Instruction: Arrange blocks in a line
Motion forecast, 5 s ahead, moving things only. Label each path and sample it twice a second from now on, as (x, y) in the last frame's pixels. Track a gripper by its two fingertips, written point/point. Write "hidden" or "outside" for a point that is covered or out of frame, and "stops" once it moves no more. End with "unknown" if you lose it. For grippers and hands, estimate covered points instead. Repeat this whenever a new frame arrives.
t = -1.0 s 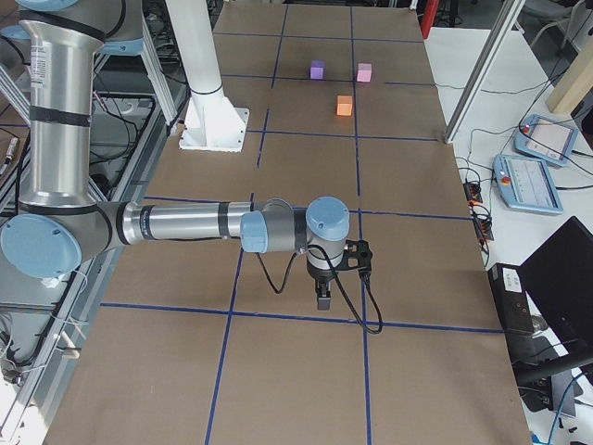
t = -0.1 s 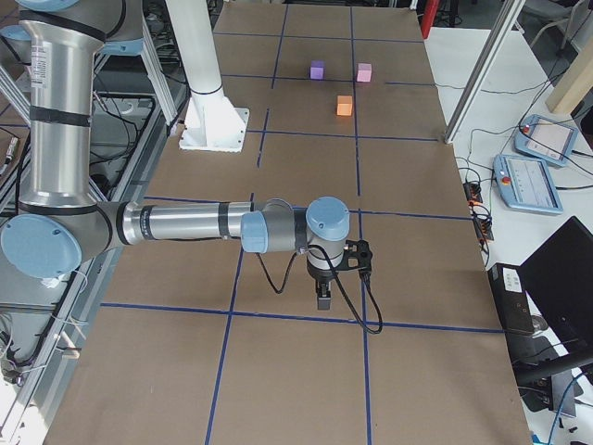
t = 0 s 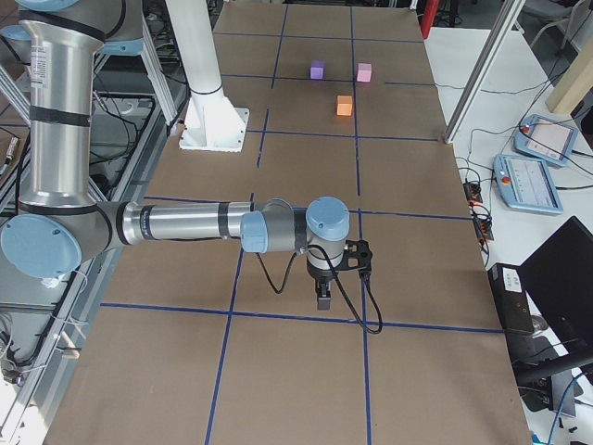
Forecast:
orange block: (345, 106) (345, 106) (345, 106) (345, 106) (345, 106) (346, 104) (349, 97) (346, 87) (343, 77) (340, 70) (340, 70)
right gripper: outside outside (355, 63)/(353, 54) (351, 83)/(348, 74) (347, 103)/(343, 94) (346, 106)/(345, 97) (347, 101)/(348, 92) (345, 90)/(346, 82) (342, 80)/(343, 72) (342, 68)/(343, 60) (356, 36)/(356, 28)

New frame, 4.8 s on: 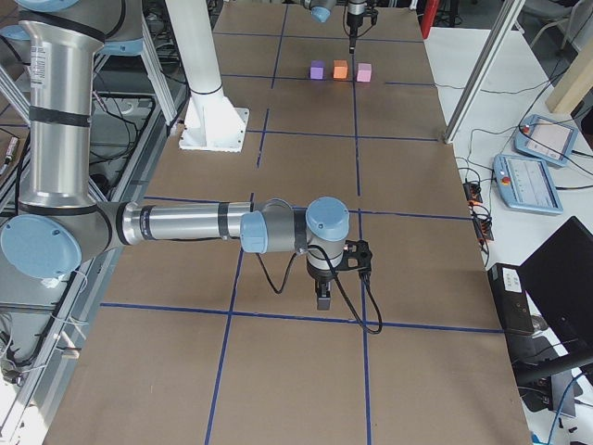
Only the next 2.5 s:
right gripper: (351, 54)/(352, 45) (362, 10)/(362, 4) outside outside outside outside

